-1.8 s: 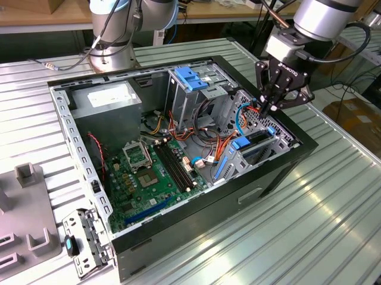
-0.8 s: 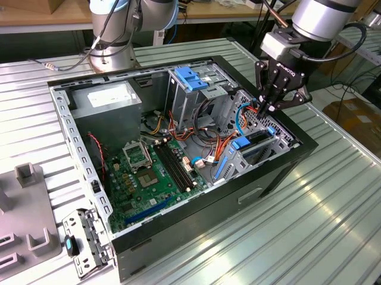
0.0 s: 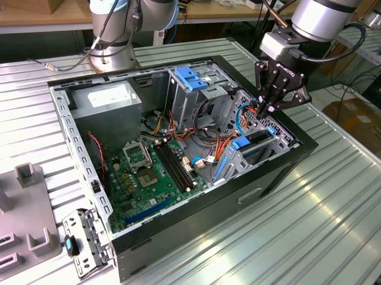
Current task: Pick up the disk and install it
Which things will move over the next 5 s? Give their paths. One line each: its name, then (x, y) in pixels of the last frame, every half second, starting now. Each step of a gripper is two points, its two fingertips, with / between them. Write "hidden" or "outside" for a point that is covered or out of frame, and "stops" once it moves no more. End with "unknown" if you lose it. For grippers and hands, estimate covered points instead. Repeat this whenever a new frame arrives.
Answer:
multicolored SATA power cable: (249, 113) (249, 115) (250, 117) (250, 119) stops
gripper: (262, 112)/(264, 114) (262, 112)/(264, 114) (263, 113)/(265, 116) (262, 116)/(264, 118) (262, 126)/(265, 128) stops

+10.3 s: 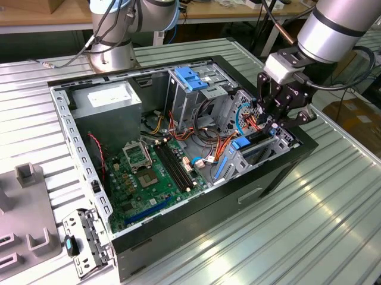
gripper: (262, 122)/(268, 129) (264, 124)/(266, 126) (265, 125)/(265, 125) (265, 125)/(265, 125) (265, 125)/(265, 125) (267, 120)/(268, 120) (267, 120)/(268, 120) (267, 120)/(268, 120) (268, 120)/(268, 120) (270, 115)/(270, 116) (271, 113)/(271, 113)

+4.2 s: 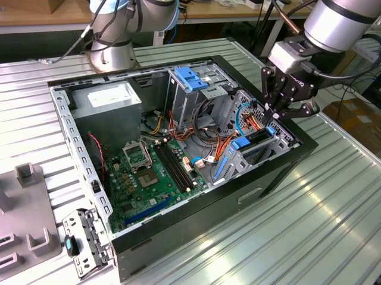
gripper: (268, 119)/(268, 119) (271, 114)/(271, 114) (271, 113)/(271, 113) (263, 114)/(263, 114) (261, 114)/(261, 114) (257, 107)/(257, 108) (257, 104)/(257, 105) (254, 101)/(254, 101) (253, 99)/(253, 99) stops

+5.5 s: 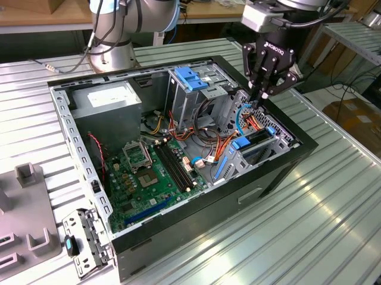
gripper: (255, 101)/(258, 103) (252, 99)/(259, 105) (252, 99)/(259, 105) (251, 97)/(258, 103) (251, 99)/(258, 105) (255, 105)/(257, 107) (259, 109)/(259, 110) (259, 111)/(261, 112) (258, 112)/(262, 114) (256, 113)/(262, 116) (258, 116)/(260, 117)

